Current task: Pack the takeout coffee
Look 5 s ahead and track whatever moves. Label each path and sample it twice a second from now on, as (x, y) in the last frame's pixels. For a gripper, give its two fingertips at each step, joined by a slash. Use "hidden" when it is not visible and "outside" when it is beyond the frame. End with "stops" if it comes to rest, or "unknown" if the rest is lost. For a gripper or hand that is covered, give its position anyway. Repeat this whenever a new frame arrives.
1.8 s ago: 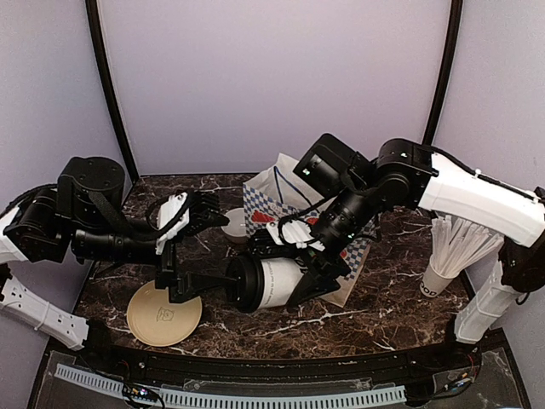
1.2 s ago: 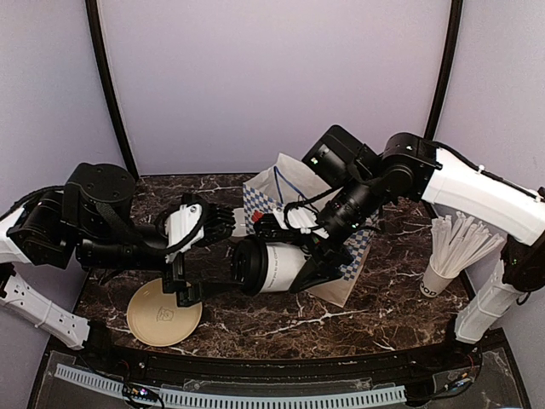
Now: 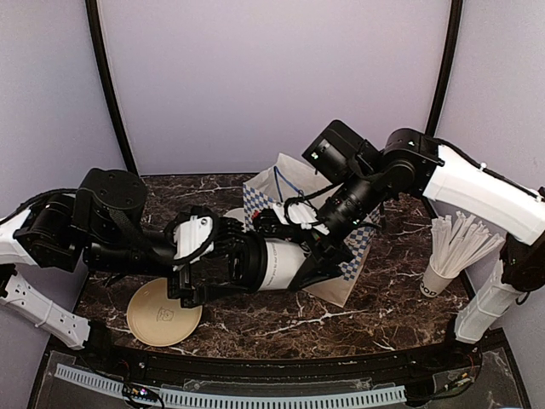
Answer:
white coffee cup with black lid: (272, 263) (272, 263) (267, 233) (265, 174) (263, 181) (268, 236) hidden hidden hidden hidden hidden
checkered paper bag with blue handles: (313, 232) (313, 232) (313, 232) (312, 232) (307, 239) (309, 252) (311, 271) (308, 270) (309, 272) (311, 253) (308, 250)
brown cardboard cup carrier: hidden hidden hidden hidden (297, 251) (296, 260) (298, 269) hidden hidden hidden hidden
robot's left gripper: (241, 237)/(245, 290) (239, 239)/(243, 287) (229, 206)/(238, 254) (222, 148)/(239, 196) (228, 153)/(242, 200) (243, 213)/(247, 258) (279, 246)/(276, 287) (300, 258)/(296, 298) (287, 270)/(286, 308) (281, 238)/(284, 275) (286, 237)/(288, 273)
robot's right gripper: (290, 288)/(275, 257) (306, 257)/(288, 215) (333, 157)/(346, 134) (326, 174)/(327, 172) (314, 198)/(314, 197) (312, 212)/(312, 211) (306, 224)/(306, 223) (299, 218)/(299, 217) (302, 213)/(302, 212) (308, 196)/(308, 195) (306, 189)/(306, 188)

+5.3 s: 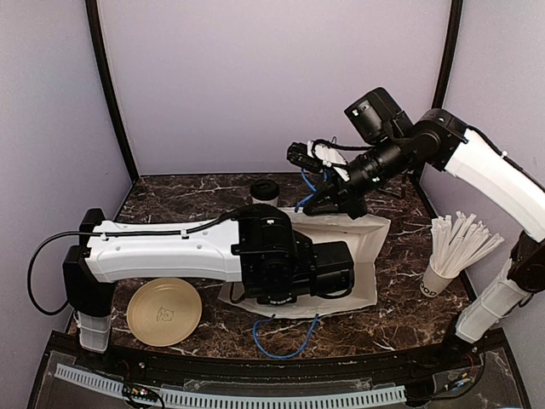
checkered paper bag with blue handles: (307, 262) (305, 270) (302, 275) (294, 306) (291, 306) (291, 308) (291, 300) (292, 288) (295, 275) (302, 269) (306, 265)
brown cardboard cup carrier: hidden hidden hidden hidden (288, 302) (288, 304) (287, 303) (286, 300) (288, 296) (295, 288) (301, 277)
robot's left gripper: (277, 249)/(277, 284) (267, 256)/(268, 290) (270, 255)/(272, 289) (263, 279)/(269, 314) (247, 278)/(253, 311) (251, 283)/(257, 316) (251, 281)/(257, 312) (254, 279)/(261, 309) (258, 275)/(264, 304) (266, 264)/(273, 293) (271, 254)/(279, 283)
robot's right gripper: (305, 212)/(305, 211) (304, 226)/(304, 225) (306, 236)/(304, 215) (325, 276)/(307, 246) (328, 286)/(306, 256) (327, 286)/(306, 256) (326, 288)/(305, 258) (323, 280)/(304, 250) (320, 268)/(305, 237) (321, 268)/(308, 237) (323, 267)/(310, 235)

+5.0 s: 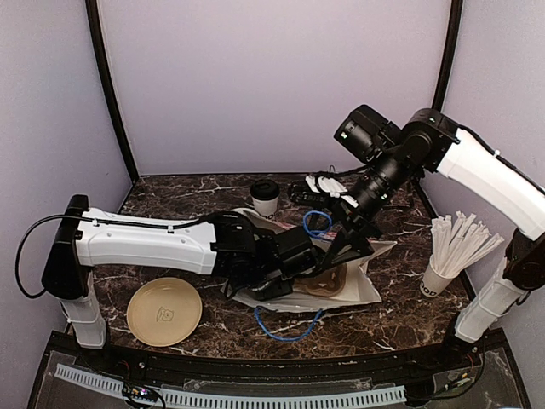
checkered paper bag with blue handles: (307, 265) (307, 274) (312, 259) (315, 247) (316, 244) (320, 237) (319, 235) (319, 234) (302, 243) (304, 248) (337, 241)
robot's left gripper: (271, 254)/(279, 283) (272, 251)/(283, 289) (281, 235)/(295, 277) (273, 205)/(287, 248) (279, 200)/(295, 244) (301, 173)/(322, 214) (287, 92)/(326, 123) (236, 77)/(281, 101) (168, 69)/(218, 84) (176, 93)/(215, 104) (230, 150)/(256, 162)
robot's right gripper: (324, 266)/(310, 235) (331, 267)/(315, 235) (324, 239)/(320, 211) (317, 212)/(316, 193) (316, 200)/(314, 180) (336, 166)/(332, 143) (353, 178)/(360, 161) (338, 192)/(339, 186) (316, 199)/(316, 198) (308, 210)/(308, 209) (349, 196)/(349, 195)

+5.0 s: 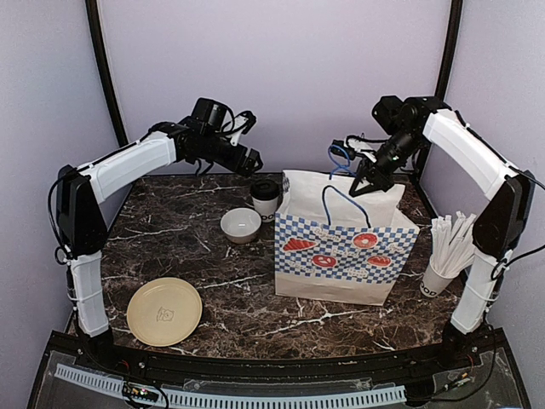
white coffee cup with black lid: (265, 200) (265, 200) (265, 200) (265, 200) (265, 200) (265, 200) (267, 200) (251, 171) (221, 118) (285, 203) (328, 273)
checkered paper bag with blue handles: (341, 239) (342, 238) (343, 236) (341, 236) (338, 236) (336, 234) (336, 234) (329, 234) (316, 233) (308, 234) (303, 234)
robot's left gripper: (236, 154)/(261, 166) (253, 176)/(275, 187) (258, 179)/(279, 191) (258, 179)/(279, 191) (262, 176)/(285, 191) (255, 177)/(278, 191) (258, 182)/(278, 193) (252, 164)/(273, 175) (196, 96)/(220, 107) (250, 128)/(254, 156) (331, 246)/(335, 284)
robot's right gripper: (351, 195)/(351, 194) (350, 194)/(350, 194) (349, 195)/(349, 195) (348, 195)/(348, 195) (347, 196)/(347, 196) (345, 197)/(345, 197) (345, 198)/(345, 197) (343, 194)/(343, 194) (323, 191)/(323, 191) (307, 188)/(310, 180) (348, 165)/(353, 147)

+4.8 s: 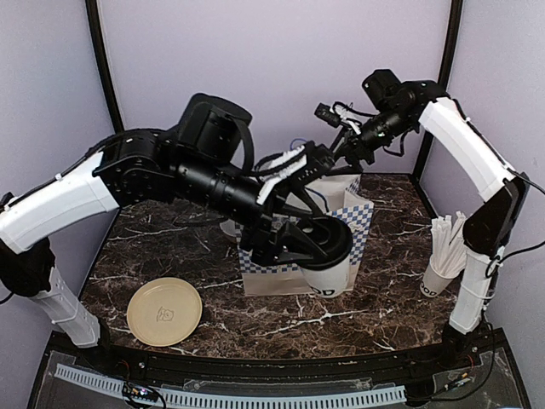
white coffee cup with black lid: (324, 256) (335, 299) (337, 305) (338, 305) (338, 305) (338, 305) (337, 281) (336, 253) (336, 206) (326, 163) (304, 205)
robot's left gripper: (319, 215)/(322, 255) (336, 271)/(343, 303) (338, 277)/(347, 312) (347, 267)/(353, 309) (304, 167)/(317, 225) (263, 158)/(290, 204) (253, 156)/(282, 201) (207, 108)/(242, 129) (257, 152)/(279, 172) (253, 155)/(275, 175) (188, 131)/(219, 148)
robot's right gripper: (326, 173)/(330, 157) (371, 202)/(376, 182) (381, 233)/(384, 209) (382, 275)/(379, 248) (361, 301)/(351, 265) (346, 311)/(335, 276) (341, 309)/(333, 280) (344, 304)/(334, 277) (373, 190)/(364, 147) (337, 169)/(339, 135) (308, 211)/(309, 181)

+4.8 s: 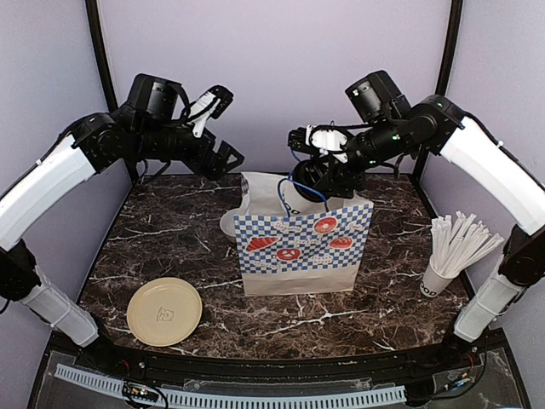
white coffee cup with black lid: hidden (270, 260) (272, 285) (271, 281) (272, 285) (274, 286) (278, 289) (280, 290) (282, 298) (284, 300) (284, 295)
white coffee cup with black lid: (303, 188) (305, 242) (314, 284) (320, 276) (325, 272) (324, 269) hidden hidden hidden (330, 272) (327, 270)
checkered paper bag with blue handles: (303, 234) (305, 240) (311, 273) (311, 267) (312, 277) (314, 274) (312, 274) (312, 273) (317, 287) (317, 289) (315, 285)
brown cardboard cup carrier: hidden hidden (292, 278) (293, 276) (294, 279) (294, 279) (297, 282) (298, 281) stops
robot's left gripper: (213, 139)/(241, 159) (180, 138)/(212, 153) (190, 142)/(221, 156) (196, 145)/(227, 156) (212, 150)/(240, 161) (225, 155)/(250, 164) (234, 162)/(257, 170) (234, 171)/(256, 179) (237, 171)/(257, 181) (239, 172)/(257, 183) (239, 178)/(257, 190)
robot's right gripper: (312, 193)/(314, 163) (311, 259)/(304, 227) (325, 293)/(314, 259) (332, 291)/(323, 257) (334, 286)/(328, 253) (325, 283)/(322, 251) (327, 290)/(321, 258) (326, 289)/(316, 257) (335, 298)/(325, 266) (339, 292)/(329, 261) (333, 290)/(323, 259)

